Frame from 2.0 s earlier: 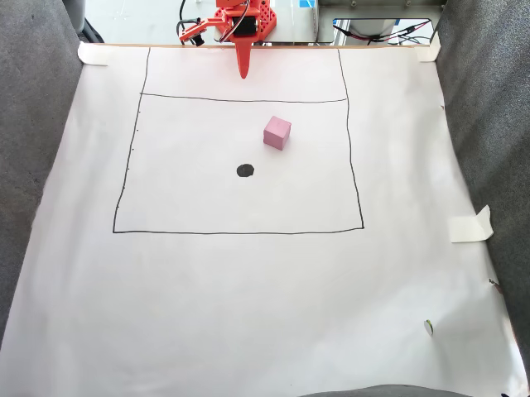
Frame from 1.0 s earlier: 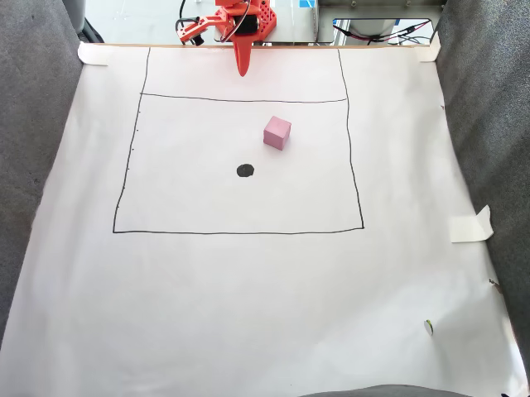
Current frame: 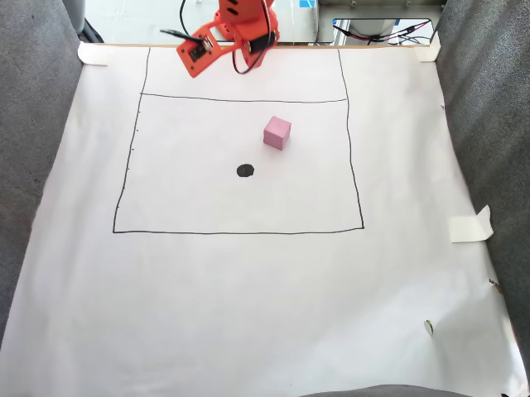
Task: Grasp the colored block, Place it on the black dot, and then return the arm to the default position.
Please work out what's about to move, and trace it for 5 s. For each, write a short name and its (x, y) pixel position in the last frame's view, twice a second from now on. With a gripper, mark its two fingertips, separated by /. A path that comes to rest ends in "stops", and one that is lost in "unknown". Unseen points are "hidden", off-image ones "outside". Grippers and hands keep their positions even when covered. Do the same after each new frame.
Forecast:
gripper: (250, 61)/(250, 62) (259, 90)/(259, 90) (264, 93)/(272, 103) (264, 96)/(271, 103) (268, 106)/(283, 119) (269, 107)/(286, 122) (265, 106)/(284, 124) (264, 115)/(282, 133) (260, 119)/(275, 136) (265, 123)/(272, 130) (271, 125)/(276, 133)

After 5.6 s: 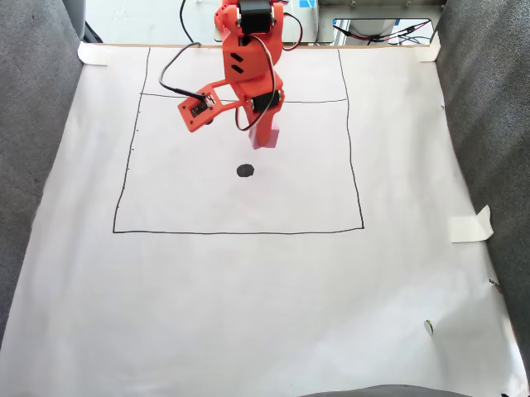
pink cube block: (264, 136) (241, 144) (242, 156) (253, 156) (248, 159) (243, 163) stops
gripper: (257, 134)/(259, 142) (238, 143)/(236, 150) (238, 153)/(236, 161) (250, 153)/(248, 161) (243, 155)/(240, 163) (241, 162)/(239, 170) (241, 160)/(239, 169) (241, 156)/(236, 183) (240, 130)/(233, 164) (251, 80)/(249, 98) (251, 58)/(253, 71)

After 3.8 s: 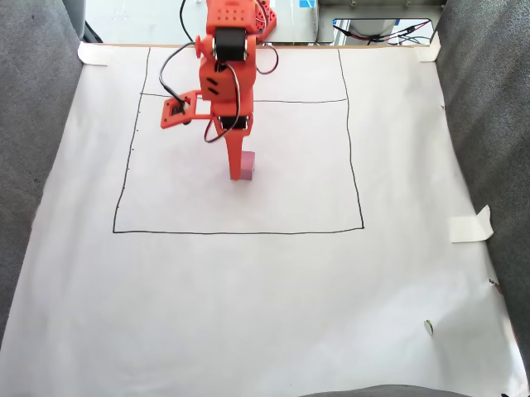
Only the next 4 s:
gripper: (240, 144)/(233, 178) (246, 102)/(242, 129) (253, 59)/(254, 71) (247, 47)/(248, 58) (242, 43)/(242, 44) (232, 64)/(232, 64) (231, 85)/(231, 85) (241, 83)/(241, 83) (242, 82)/(242, 82)

